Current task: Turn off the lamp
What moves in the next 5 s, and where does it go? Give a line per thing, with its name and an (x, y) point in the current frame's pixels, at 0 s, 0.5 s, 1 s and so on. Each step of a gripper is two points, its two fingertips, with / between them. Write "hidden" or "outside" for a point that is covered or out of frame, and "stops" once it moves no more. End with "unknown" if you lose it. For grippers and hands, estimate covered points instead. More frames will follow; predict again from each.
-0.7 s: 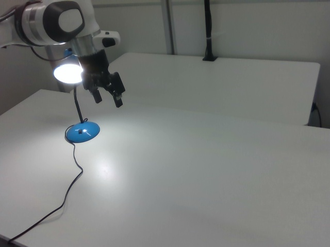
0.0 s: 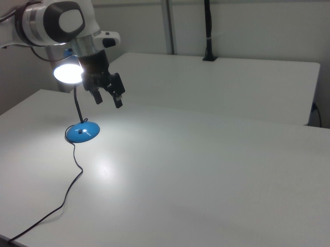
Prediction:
gripper: (119, 107)/(101, 104) (111, 109)/(108, 109) (107, 112)/(107, 112) (92, 124)/(92, 124) (83, 127)/(83, 127) (80, 132)/(80, 132) (80, 132)/(80, 132) (80, 134)/(80, 134) (80, 135)/(80, 135) (81, 141)/(81, 141) (93, 124)/(92, 124)

